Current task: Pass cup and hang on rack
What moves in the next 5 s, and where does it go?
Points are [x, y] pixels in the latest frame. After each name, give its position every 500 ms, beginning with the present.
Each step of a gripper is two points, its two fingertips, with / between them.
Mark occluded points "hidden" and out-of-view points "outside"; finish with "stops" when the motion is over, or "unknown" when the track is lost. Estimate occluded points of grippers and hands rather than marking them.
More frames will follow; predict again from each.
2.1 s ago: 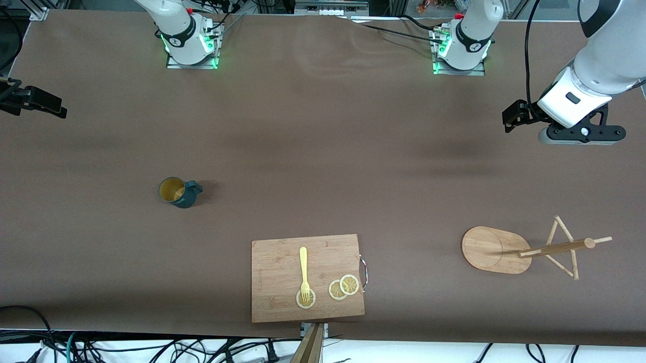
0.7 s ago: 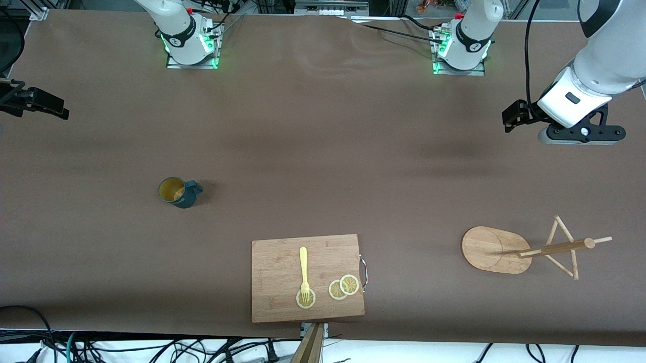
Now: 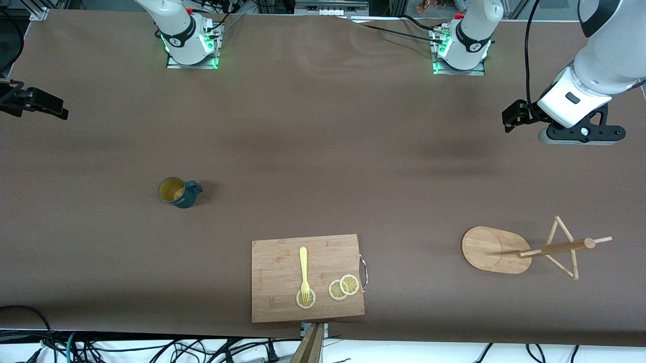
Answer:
robot's right gripper: [23, 113]/[65, 115] [22, 112]/[64, 115] [22, 113]/[64, 116] [23, 114]/[64, 117] [22, 114]/[64, 117] [24, 116]/[66, 119] [45, 137]/[84, 140] [80, 169]/[114, 170] [122, 188]/[152, 187] [137, 194]/[166, 193] [147, 198]/[174, 195]

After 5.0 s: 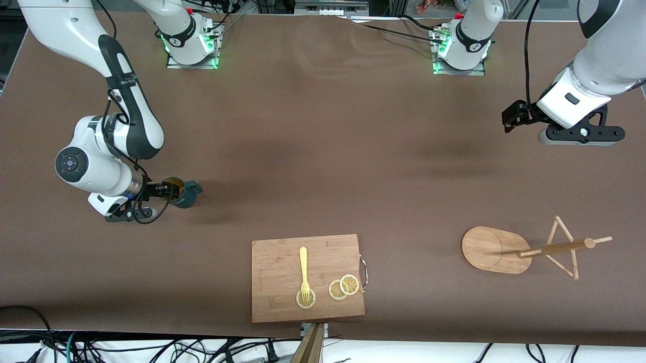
teal mug with yellow interior: [180, 193] [180, 193] [186, 196] [211, 205] [271, 202] [321, 193] [355, 167] [364, 160] stops
robot's left gripper: [507, 129]/[547, 130] [507, 129]/[547, 130] [507, 129]/[547, 130] [507, 129]/[547, 130] [507, 129]/[547, 130] [507, 129]/[547, 130] [507, 129]/[547, 130] [507, 129]/[547, 130] [507, 129]/[547, 130] [507, 129]/[547, 130] [493, 124]/[533, 127]
robot's right gripper: [148, 198]/[175, 195] [157, 198]/[172, 196] [167, 198]/[168, 198] [193, 208]/[194, 208] [253, 201]/[254, 201] [307, 191]/[308, 191] [341, 166]/[342, 166] [354, 157]/[355, 157] [348, 161]/[361, 160] [316, 171]/[346, 166] [261, 189]/[293, 183]

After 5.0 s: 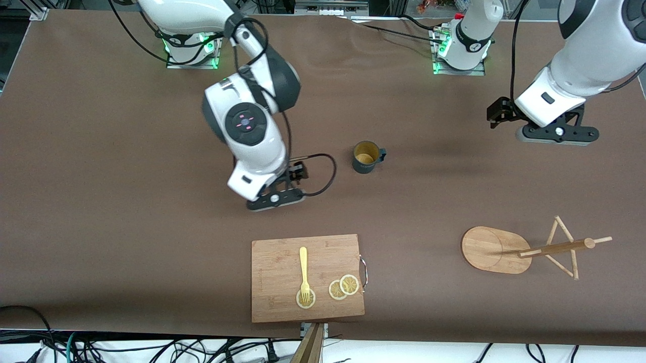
robot's left gripper: [494, 125]/[534, 128] [484, 121]/[523, 125] [480, 118]/[517, 123] [461, 115]/[496, 125] [420, 124]/[450, 139] [429, 134]/[448, 159] [420, 139]/[428, 166] [404, 135]/[407, 163] [391, 144]/[394, 170] [384, 145]/[388, 170] [376, 147]/[381, 170]
robot's right gripper: [264, 189]/[296, 182] [201, 194]/[236, 188] [144, 187]/[182, 184] [84, 165]/[124, 166] [18, 131]/[61, 136] [26, 116]/[68, 121] stops

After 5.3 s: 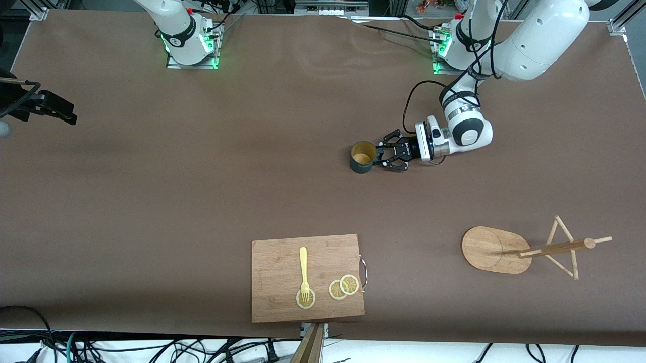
teal mug with yellow interior: [364, 157] [364, 159] [376, 164] [413, 172] [465, 166] [497, 174] [523, 189] [541, 197] [548, 208] [552, 218] [554, 224]
robot's left gripper: [372, 150]/[375, 164] [372, 154]/[374, 160] [380, 159]/[382, 165] [421, 166]/[422, 172] [470, 156]/[468, 162] [512, 165]/[509, 169] [532, 178]/[527, 179] [554, 185]/[549, 185] [564, 198]/[559, 196] [567, 207]/[561, 205] [569, 210]/[561, 207]

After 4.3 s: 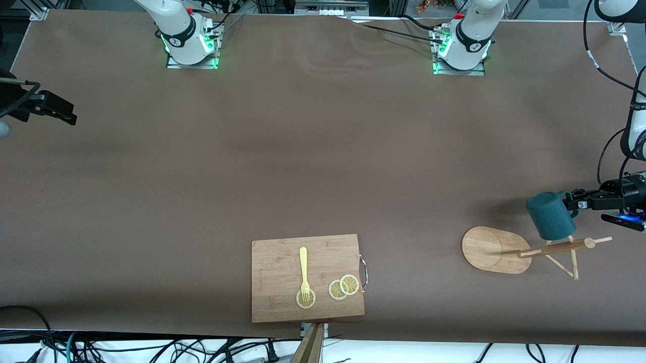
robot's left gripper: [566, 205]/[560, 204] [568, 209]/[562, 207] [577, 212]/[556, 204] [580, 206]/[563, 197] [577, 194]/[582, 188] [563, 181]/[594, 182] [504, 167]/[542, 171] [509, 157]/[550, 160] [514, 143]/[554, 145] stops

